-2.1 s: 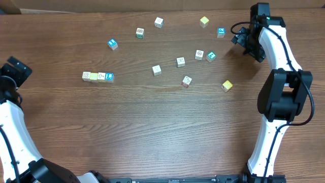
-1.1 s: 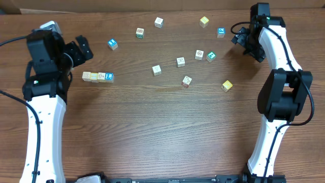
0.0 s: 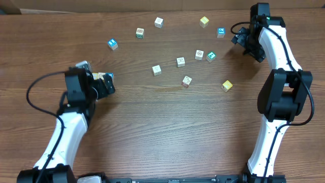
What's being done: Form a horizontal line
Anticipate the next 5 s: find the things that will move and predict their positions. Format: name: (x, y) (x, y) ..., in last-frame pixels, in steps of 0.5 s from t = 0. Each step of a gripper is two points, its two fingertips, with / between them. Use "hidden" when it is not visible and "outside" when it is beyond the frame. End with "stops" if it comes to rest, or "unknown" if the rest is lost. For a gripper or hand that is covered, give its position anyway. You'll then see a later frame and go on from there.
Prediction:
robot's left gripper: (88, 87)/(110, 79) (93, 92)/(115, 88) (95, 98)/(117, 97) (95, 107)/(118, 106) (95, 112)/(118, 111) (95, 116)/(118, 115) (96, 119)/(119, 117) (93, 115)/(117, 114) (90, 109)/(115, 109) (91, 107)/(118, 109) (89, 106)/(116, 108)

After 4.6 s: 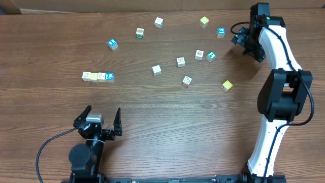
robot's right gripper: (237, 43)/(255, 56) (237, 43)/(255, 56) (237, 43)/(255, 56) (237, 43)/(255, 56) (237, 43)/(255, 56) (237, 43)/(255, 56) (243, 31)/(262, 46) (257, 2)/(279, 21) (231, 14)/(257, 30) (229, 58)/(256, 71) (216, 75)/(242, 74)

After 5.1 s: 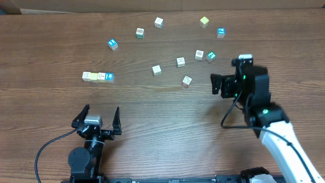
robot's right gripper: (212, 76)/(237, 73) (208, 96)/(231, 90) (211, 103)/(235, 97) (214, 110)/(238, 104) (219, 107)/(245, 99) (219, 107)/(245, 99) (215, 109)/(240, 100) (218, 107)/(243, 100) (221, 105)/(247, 99) stops

